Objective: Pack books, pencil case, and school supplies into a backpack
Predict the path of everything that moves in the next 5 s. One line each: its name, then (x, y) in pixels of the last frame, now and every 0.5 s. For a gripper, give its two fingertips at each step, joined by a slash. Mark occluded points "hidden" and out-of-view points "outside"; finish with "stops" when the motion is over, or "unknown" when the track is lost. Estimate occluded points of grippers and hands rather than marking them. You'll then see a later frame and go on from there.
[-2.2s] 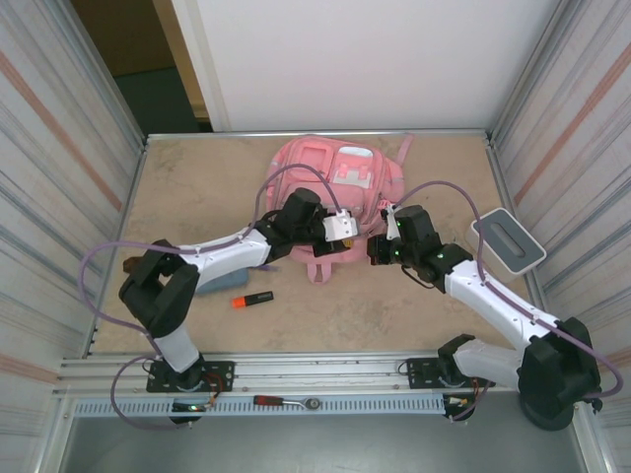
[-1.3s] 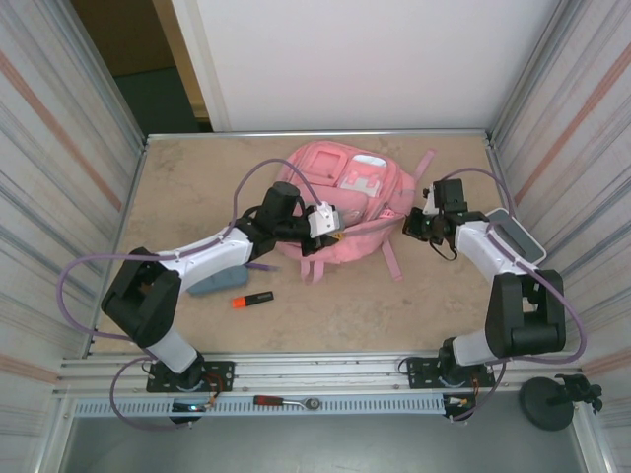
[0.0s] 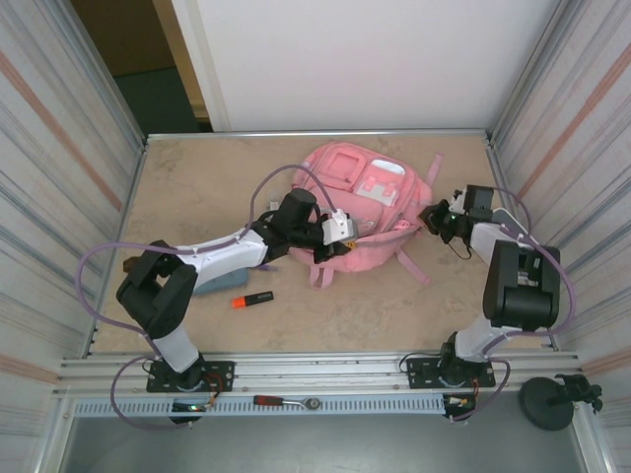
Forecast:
pink backpack: (359, 206) (382, 201) (380, 196) (380, 199) stops
robot's left gripper: (356, 241)/(356, 242) (350, 225)/(351, 227) (291, 176)/(305, 184) (330, 213)/(346, 220) (367, 239)/(375, 242) (361, 233)/(373, 236) (364, 233)/(375, 237) (366, 235)/(371, 237) (366, 235)/(368, 236) (368, 239)/(371, 241) (369, 240)/(370, 241)
robot's right gripper: (421, 214)/(421, 214) (432, 227)/(432, 227) (376, 247)/(382, 250) (389, 231)/(399, 236) (394, 244)/(402, 249) (397, 247)/(404, 251) (398, 249)/(404, 253) stops

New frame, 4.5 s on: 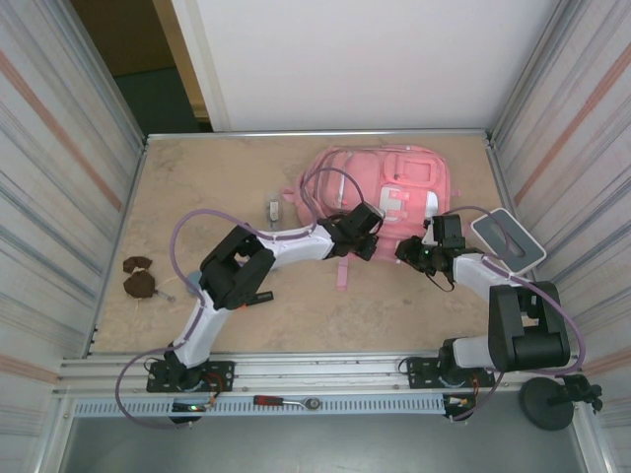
robot's left gripper: (368, 239)/(372, 241) (369, 240)/(370, 241) (362, 238)/(363, 239) (353, 238)/(354, 238) (357, 238)/(357, 238) (347, 235)/(347, 236) (359, 231)/(360, 232) (365, 235)/(366, 236) (367, 239)/(368, 239) (344, 227)/(345, 228) (345, 229)/(346, 230)
robot's right gripper: (399, 250)/(405, 254) (401, 250)/(406, 254) (410, 251)/(414, 254) (408, 244)/(418, 252) (395, 249)/(408, 264) (416, 243)/(417, 244) (429, 206)/(437, 215) (388, 238)/(400, 254) (395, 238)/(395, 239) (416, 226)/(424, 232) (361, 225)/(378, 217)

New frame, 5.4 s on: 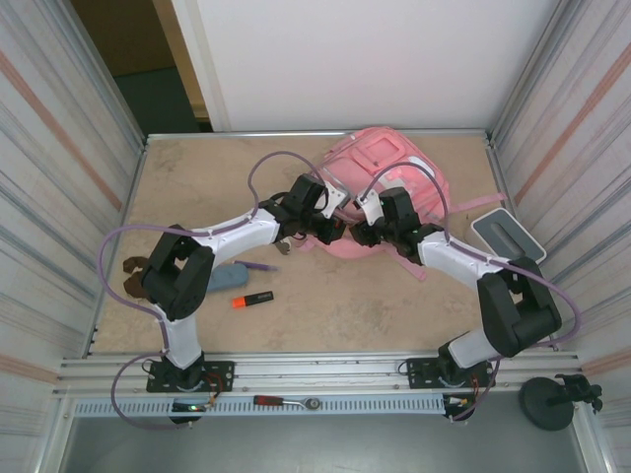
pink backpack: (378, 192) (379, 192) (382, 194) (385, 201) (385, 201) (386, 202) (387, 208) (384, 212) (384, 212) (392, 217) (399, 217)
robot's left gripper: (345, 228)/(346, 229) (338, 217)/(338, 218) (327, 207)/(328, 207) (342, 230)/(343, 230) (342, 231)/(343, 232) (324, 215)/(324, 215) (333, 232)/(334, 233) (339, 241)/(339, 242) (338, 235)/(338, 235) (310, 209)/(310, 209) (326, 225)/(333, 229)
robot's right gripper: (355, 223)/(366, 216) (364, 218)/(366, 217) (383, 216)/(385, 216) (367, 228)/(384, 220) (364, 234)/(371, 230) (380, 228)/(382, 227) (393, 234)/(406, 232) (356, 245)/(374, 233) (369, 232)/(371, 231) (391, 233)/(392, 233) (396, 231)/(396, 231)

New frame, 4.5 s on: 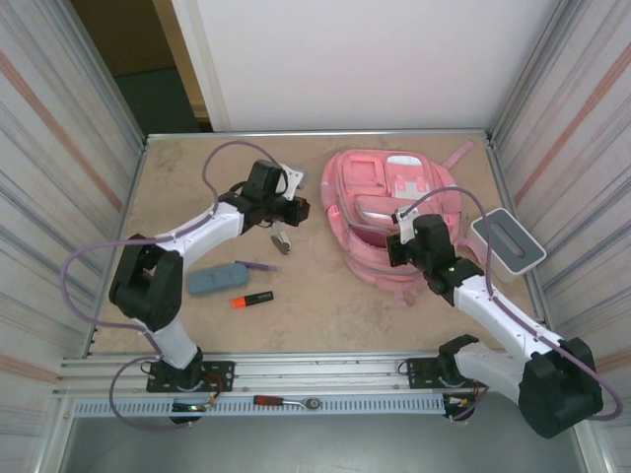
robot's left gripper: (310, 209)/(310, 209) (326, 225)/(334, 230) (351, 226)/(357, 234) (358, 226)/(360, 229) (351, 220)/(352, 221) (344, 205)/(345, 205) (334, 198)/(340, 201) (278, 196)/(303, 203) (235, 222)/(269, 223) (227, 243)/(261, 242) (201, 292)/(235, 280)
robot's right gripper: (392, 233)/(392, 233) (396, 231)/(396, 231) (396, 231)/(396, 231) (396, 232)/(396, 232) (396, 232)/(397, 232) (395, 232)/(396, 232) (395, 232)/(396, 232) (394, 217)/(395, 217) (366, 191)/(367, 191) (359, 185)/(360, 185) (355, 194)/(355, 194)

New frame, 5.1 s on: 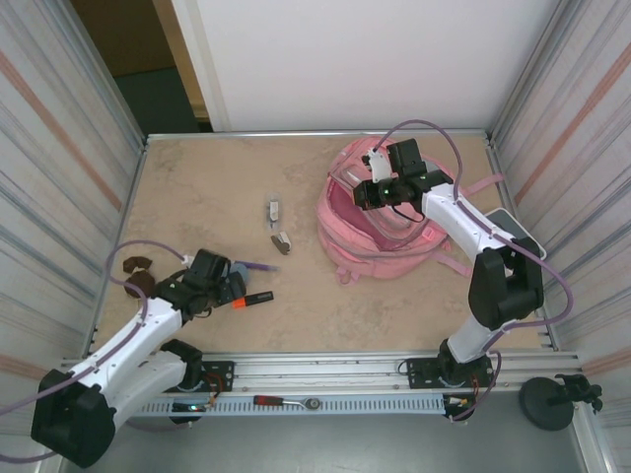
blue pencil case: (217, 279) (218, 279) (217, 275) (217, 275) (218, 276) (229, 261) (266, 233) (326, 229) (344, 214) (362, 199) hidden
robot's left gripper: (201, 295)/(235, 283) (204, 283)/(235, 269) (199, 268)/(230, 255) (203, 272)/(233, 262) (206, 275)/(230, 267) (202, 269)/(221, 261) (265, 222)/(285, 223) (322, 217)/(338, 229) (348, 186)/(366, 193) (353, 186)/(369, 179) (368, 194)/(391, 182)
robot's right gripper: (354, 194)/(354, 194) (353, 196)/(353, 196) (353, 199)/(353, 199) (352, 200)/(353, 200) (352, 201)/(352, 201) (355, 198)/(355, 198) (364, 188)/(364, 188) (374, 174)/(374, 174) (380, 163)/(380, 163) (376, 159)/(376, 159) (375, 150)/(375, 150)

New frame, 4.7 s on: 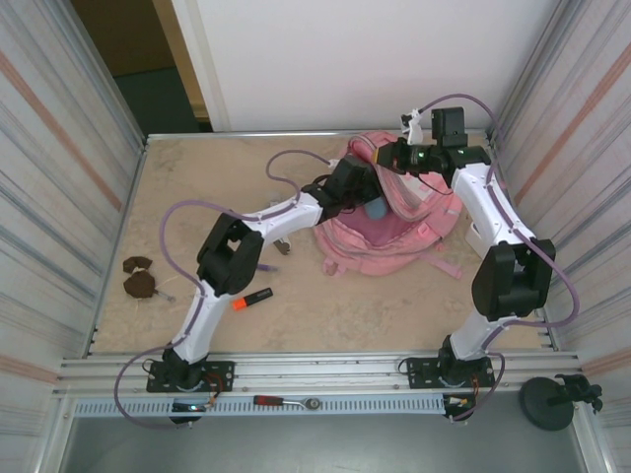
small clear stationery case with white label: (273, 211) (273, 211) (273, 211) (273, 211) (273, 211) hidden (273, 211) (269, 203) (272, 177) (325, 181) (363, 186)
robot's left gripper: (365, 190)/(380, 182) (363, 197)/(386, 188) (369, 199)/(378, 196) (391, 187)/(397, 184) (356, 208)/(374, 206) (262, 208)/(290, 206) (258, 213)/(281, 215) (265, 213)/(280, 214) (261, 182)/(276, 181) (324, 196)/(337, 193) (363, 185)/(378, 180)

